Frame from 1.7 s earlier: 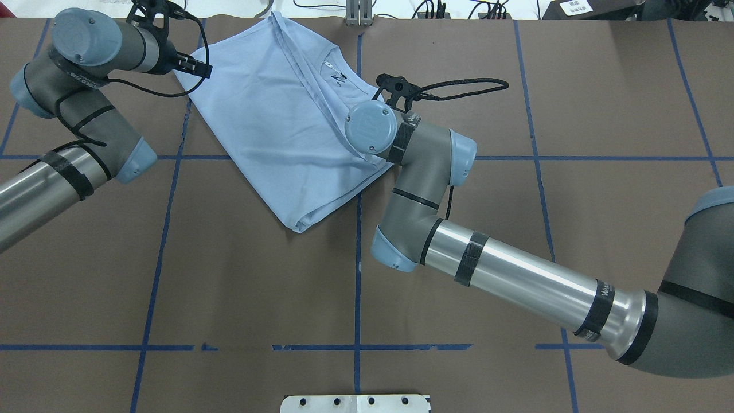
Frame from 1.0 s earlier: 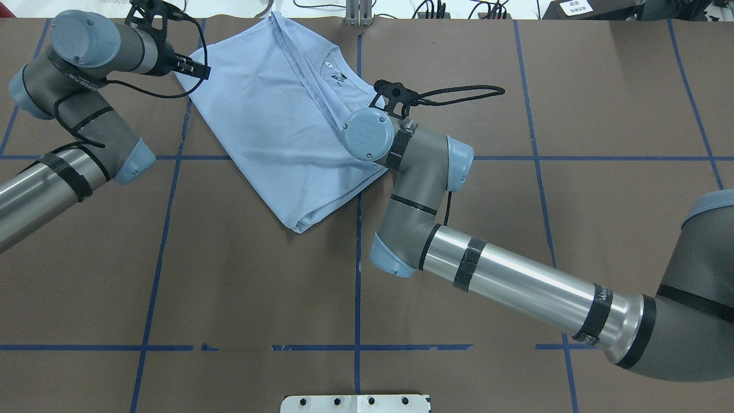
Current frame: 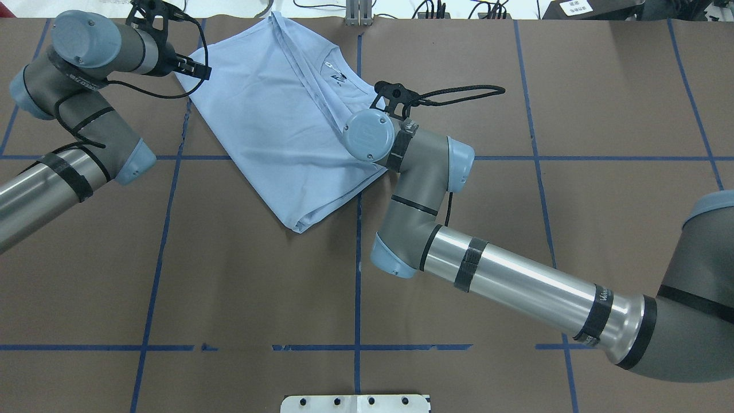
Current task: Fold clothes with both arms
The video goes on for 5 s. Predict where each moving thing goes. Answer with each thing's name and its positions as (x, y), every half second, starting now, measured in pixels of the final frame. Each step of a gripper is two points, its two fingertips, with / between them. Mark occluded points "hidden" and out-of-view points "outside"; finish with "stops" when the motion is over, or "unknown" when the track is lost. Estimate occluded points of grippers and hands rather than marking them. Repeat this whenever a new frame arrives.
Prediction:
light blue T-shirt: (290, 122) (290, 122) (290, 122) (290, 122) (290, 122) (290, 122) (290, 122) (290, 122) (296, 126) (309, 139) (328, 169)
robot's right gripper: (390, 140)/(390, 140) (391, 138)/(391, 138) (382, 132)/(404, 139) (385, 131)/(410, 139) (385, 133)/(406, 141) (385, 137)/(404, 143) (387, 138)/(399, 142) (392, 140)/(392, 140) (401, 144)/(401, 144) (407, 179)/(407, 179) (406, 238)/(406, 238)

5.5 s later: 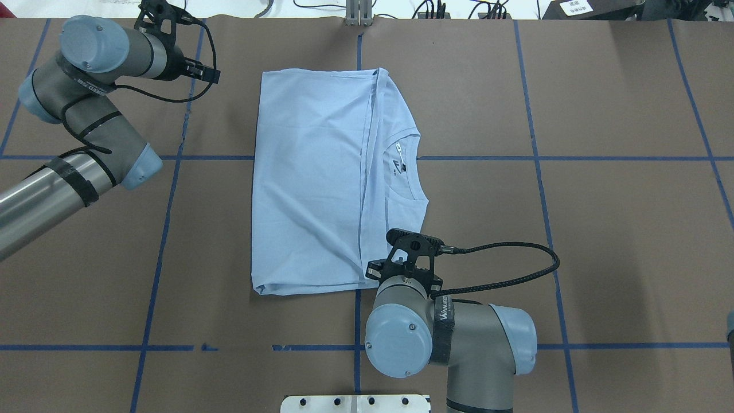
light blue T-shirt: (334, 182) (334, 182) (334, 182) (334, 182) (334, 182) (334, 182) (334, 182) (334, 182) (334, 182) (341, 188) (351, 194)
robot's right gripper: (402, 262)/(406, 263) (381, 266)/(421, 264) (367, 276)/(409, 266) (358, 281)/(396, 270) (360, 280)/(391, 271) (365, 279)/(386, 273) (367, 277)/(382, 272) (367, 275)/(381, 270) (380, 263)/(382, 263) (415, 264)/(418, 263) (419, 296)/(424, 297)

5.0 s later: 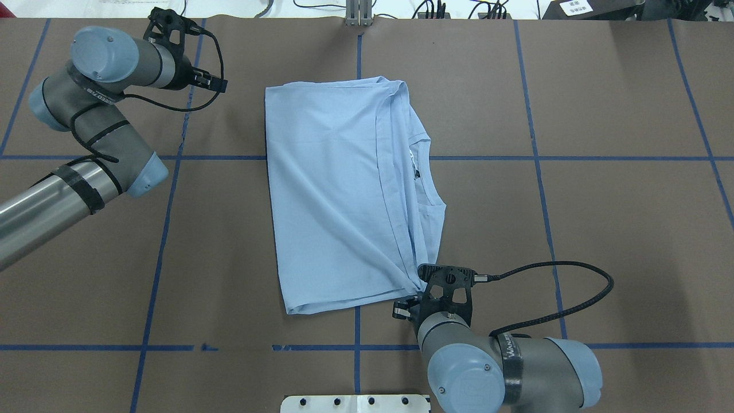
robot's right gripper: (420, 295)/(424, 296) (407, 274)/(443, 277) (400, 259)/(443, 249) (390, 259)/(422, 246) (394, 254)/(420, 241) (400, 251)/(423, 239) (401, 257)/(422, 246) (408, 257)/(416, 253) (416, 249)/(416, 249) (447, 253)/(447, 253) (442, 265)/(450, 264)

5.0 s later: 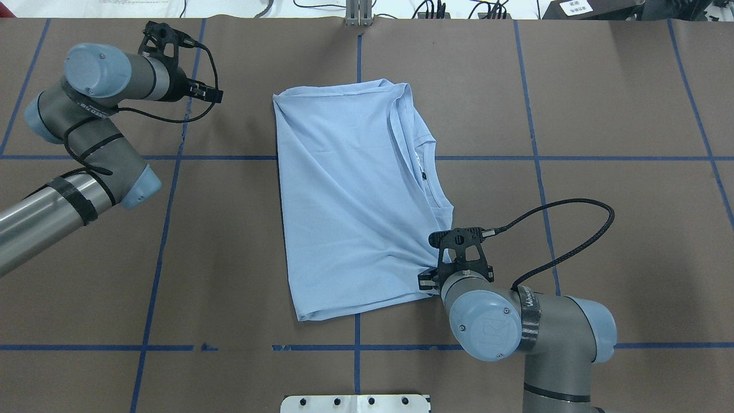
robot's left gripper: (185, 81)/(220, 94) (194, 81)/(229, 92) (228, 110)/(263, 111) (253, 199)/(289, 195) (279, 283)/(314, 271) (295, 299)/(319, 289) (296, 304)/(320, 294) (297, 309)/(321, 299) (309, 306)/(315, 303) (315, 305)/(316, 305) (315, 306)/(317, 305)
robot's right gripper: (444, 265)/(449, 265) (419, 238)/(461, 236) (410, 198)/(454, 206) (421, 190)/(460, 204) (426, 188)/(465, 204) (427, 187)/(466, 203) (428, 188)/(466, 204) (428, 188)/(465, 204) (431, 186)/(467, 202) (436, 201)/(466, 221) (425, 207)/(455, 227)

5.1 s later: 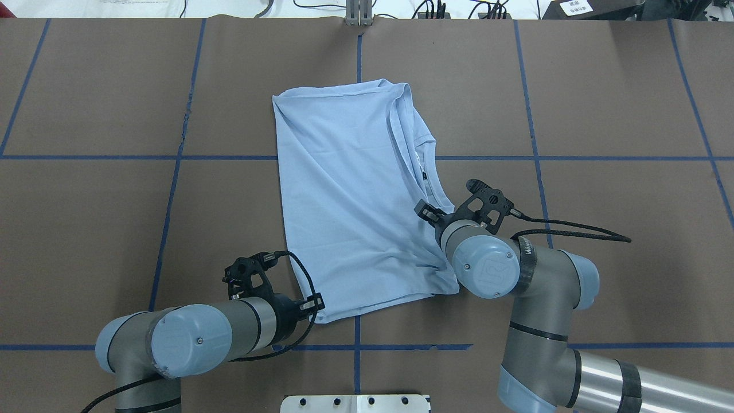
robot's right gripper: (426, 208)/(457, 229) (430, 217)/(462, 237) (427, 226)/(457, 244) (428, 231)/(455, 247) (432, 234)/(448, 243) (433, 232)/(442, 238) (439, 239)/(440, 239) (438, 235)/(446, 240) (429, 230)/(454, 242) stops

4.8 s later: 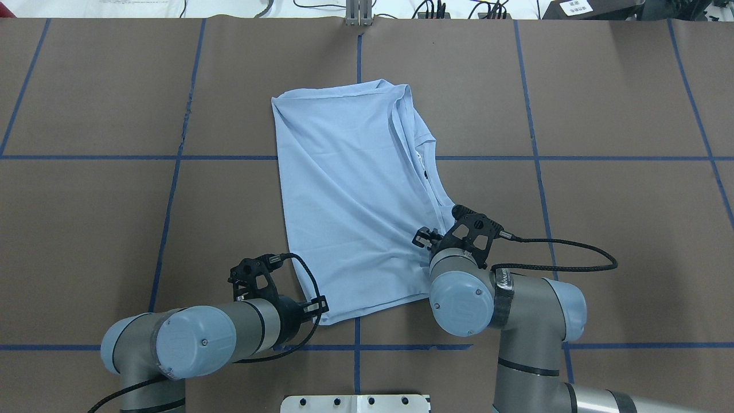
light blue T-shirt: (360, 201) (360, 201) (360, 201) (360, 201) (360, 201) (360, 212) (359, 229) (356, 211) (351, 204) (347, 201) (347, 198)
robot's left gripper: (319, 308)/(321, 307) (319, 307)/(321, 307) (320, 307)/(321, 307) (320, 308)/(321, 307) (320, 307)/(322, 307) (317, 310)/(319, 310) (302, 314)/(305, 314) (295, 219)/(298, 219) (293, 173)/(295, 173) (291, 162)/(293, 162) (284, 157)/(286, 157)
robot's right gripper: (433, 233)/(457, 245) (433, 236)/(456, 247) (434, 237)/(454, 247) (438, 239)/(447, 243) (440, 238)/(441, 239) (440, 243)/(441, 244) (449, 260)/(450, 260) (434, 220)/(435, 221) (413, 173)/(414, 173) (402, 150)/(403, 150) (405, 146)/(406, 147)

